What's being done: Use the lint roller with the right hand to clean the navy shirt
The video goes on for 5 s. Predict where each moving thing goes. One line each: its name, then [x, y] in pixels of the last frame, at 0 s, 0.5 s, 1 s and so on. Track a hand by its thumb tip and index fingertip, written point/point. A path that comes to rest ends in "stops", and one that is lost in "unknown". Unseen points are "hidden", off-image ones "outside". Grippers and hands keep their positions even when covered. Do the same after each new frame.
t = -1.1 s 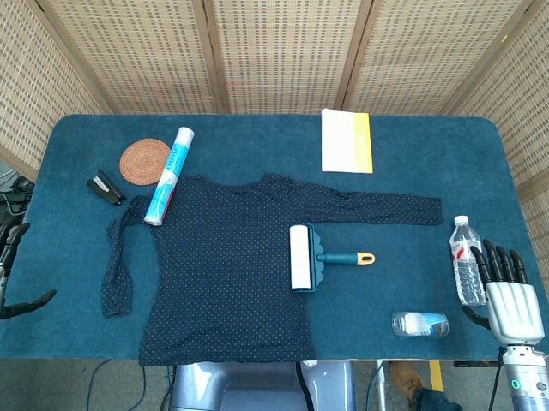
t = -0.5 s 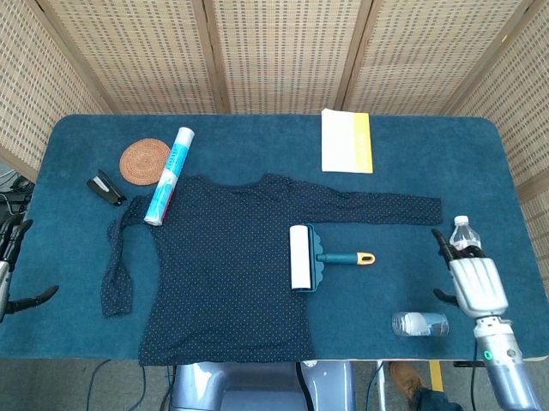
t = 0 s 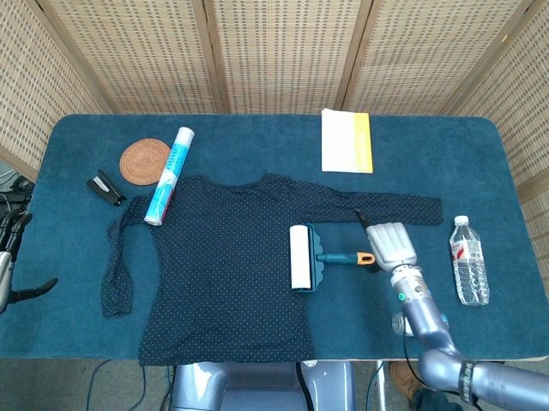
lint roller with teal handle: [319, 258] [319, 258] [319, 258] [318, 255] [315, 249] [308, 243] [287, 260] [257, 281] [268, 272] [303, 251] [285, 262]
left robot hand: [57, 279]/[32, 215] [60, 279]/[36, 214] [60, 279]/[36, 214] [60, 278]/[36, 214] [60, 278]/[36, 213] [61, 276]/[38, 211] [63, 276]/[41, 211] stops
right robot hand: [367, 268]/[355, 210] [349, 269]/[339, 228] [339, 268]/[333, 239] [336, 263]/[330, 240] [331, 256]/[324, 233] [316, 246]/[306, 230] [294, 261]/[283, 246] [263, 283]/[252, 269] [273, 273]/[262, 259] [307, 253]/[297, 239] [290, 264]/[279, 251]

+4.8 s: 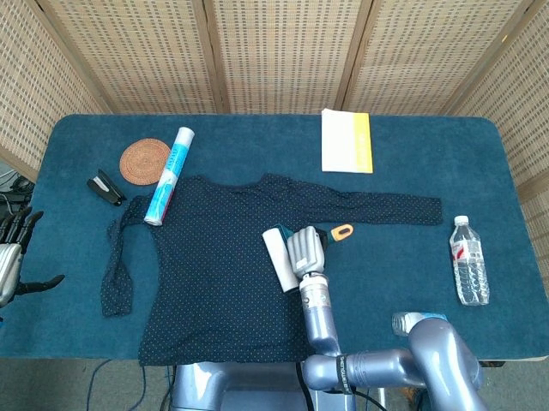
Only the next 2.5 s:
lint roller with teal handle: [300, 253] [262, 276] [282, 261] [299, 251] [310, 245] [311, 245]
right robot hand: [305, 255]/[294, 241] [268, 278]/[256, 265] [287, 265]/[274, 252] [300, 254]/[289, 226] [322, 248]/[312, 202] [341, 247]/[333, 191]

